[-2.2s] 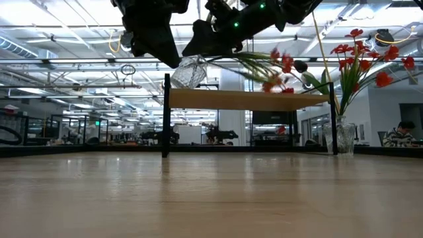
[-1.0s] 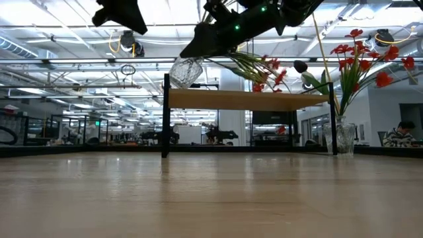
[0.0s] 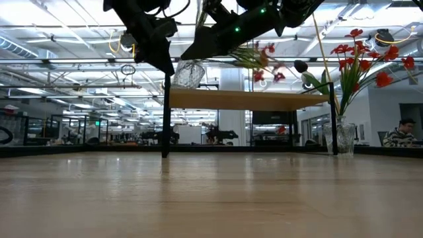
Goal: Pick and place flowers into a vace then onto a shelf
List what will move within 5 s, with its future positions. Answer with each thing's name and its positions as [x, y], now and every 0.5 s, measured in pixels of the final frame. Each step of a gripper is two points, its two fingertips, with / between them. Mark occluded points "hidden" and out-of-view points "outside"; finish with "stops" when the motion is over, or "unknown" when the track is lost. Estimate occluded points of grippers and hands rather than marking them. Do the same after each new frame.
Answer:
red flower bunch with pink tulip: [234, 48] [229, 36] [228, 35] stops
robot's left gripper: [173, 74]/[174, 73] [175, 76]/[177, 75] [172, 78]/[174, 77] [172, 75]/[173, 73] [176, 39]/[177, 36] [188, 18]/[189, 13] [189, 21]/[191, 16] [190, 35]/[191, 30] [160, 93]/[161, 89] [153, 84]/[154, 81] [134, 67]/[135, 64]
robot's right gripper: [183, 56]/[198, 56] [183, 55]/[198, 55] [183, 53]/[199, 57] [190, 39]/[207, 52] [197, 11]/[214, 44] [223, 12]/[244, 49] [289, 47]/[314, 79] [301, 79]/[323, 112] [274, 60]/[290, 90] [212, 74]/[230, 101] [162, 100]/[181, 114]

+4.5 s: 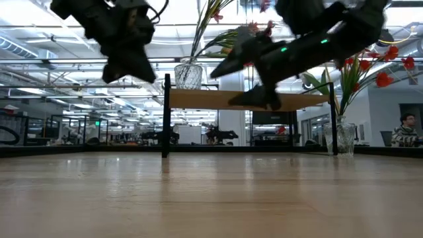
diamond-patterned glass vase: [189, 75] [189, 75] [189, 75] [188, 73] [174, 74] [165, 74] [159, 69] stops
red flower bunch with pink tulip: [226, 34] [225, 34] [224, 34] [222, 32] [211, 32] [205, 31] [200, 26] stops
wooden shelf with black legs: [246, 106] [246, 106] [245, 106] [242, 104] [229, 104] [221, 105] [214, 103] stops
robot's left gripper: [153, 84]/[154, 81] [134, 67]/[135, 64] [126, 61]/[127, 58] [126, 62]/[127, 59] [126, 63]/[127, 60] [123, 65]/[124, 62] [122, 67]/[122, 64] [136, 54]/[136, 51] [172, 31]/[172, 26] [196, 32]/[196, 27] [203, 52]/[204, 47]
robot's right gripper: [212, 74]/[230, 101] [162, 100]/[181, 114] [154, 102]/[171, 114] [149, 94]/[162, 106] [127, 96]/[139, 108] [115, 108]/[129, 121] [103, 96]/[126, 117] [152, 98]/[190, 113] [204, 91]/[244, 103] [293, 80]/[336, 81] [332, 99]/[372, 105]

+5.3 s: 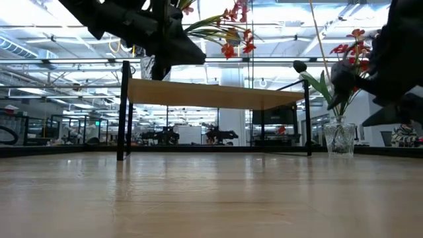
cut-glass vase: [340, 137] [340, 137] [340, 137] [340, 137] [340, 137] [340, 137] [339, 137] [335, 136] [327, 133] [325, 121] [317, 92]
red flower bunch with dark tulip: [352, 79] [352, 79] [352, 79] [352, 79] [352, 79] [351, 79] [349, 80] [347, 80] [342, 78] [339, 66] [329, 38]
robot's left gripper: [204, 60]/[205, 56] [202, 69]/[203, 65] [202, 70]/[203, 67] [199, 74]/[201, 71] [199, 76]/[200, 72] [199, 76]/[200, 73] [199, 76]/[200, 73] [198, 77]/[200, 74] [197, 80]/[198, 77] stops
robot's right gripper: [328, 105]/[361, 120] [334, 108]/[364, 123] [332, 110]/[359, 131] [327, 114]/[356, 122] [327, 116]/[357, 120] [328, 119]/[359, 120] [328, 122]/[356, 123] [331, 125]/[344, 125] [321, 121]/[331, 124] [318, 105]/[327, 108] [310, 77]/[319, 80]

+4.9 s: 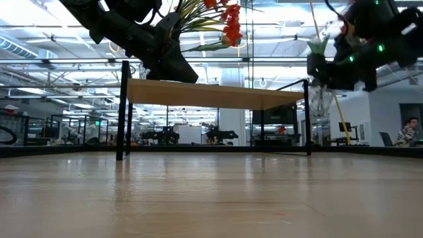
cut-glass vase: [320, 99] [307, 63] [272, 60] [266, 68] [260, 76] stops
red flower bunch with dark tulip: [332, 45] [316, 11] [281, 8] [275, 18] [270, 28] [271, 28] stops
robot's left gripper: [195, 82]/[197, 79] [195, 82]/[197, 79] [195, 82]/[197, 79] [194, 84]/[195, 81] [194, 84]/[195, 82] [194, 85]/[195, 82] [194, 85]/[195, 82] [193, 85]/[195, 82] [194, 62]/[195, 58] [182, 23]/[182, 21] outside
robot's right gripper: [313, 84]/[322, 87] [301, 48]/[309, 51] [266, 43]/[273, 46] [251, 62]/[258, 65] [249, 65]/[260, 69] [247, 62]/[261, 68] [246, 55]/[265, 62] [249, 44]/[269, 53] [249, 33]/[269, 46] [247, 22]/[255, 35] [275, 12]/[275, 12]

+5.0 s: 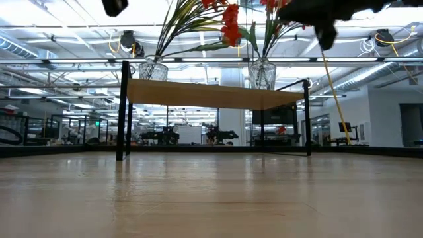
robot's left gripper: outside outside [114, 13]/[112, 10] [84, 24]/[82, 21] [85, 42]/[84, 39] stops
robot's right gripper: [275, 12]/[275, 12] [322, 22]/[322, 22] [330, 32]/[330, 33] [340, 41]/[340, 41] [344, 60]/[344, 60] stops

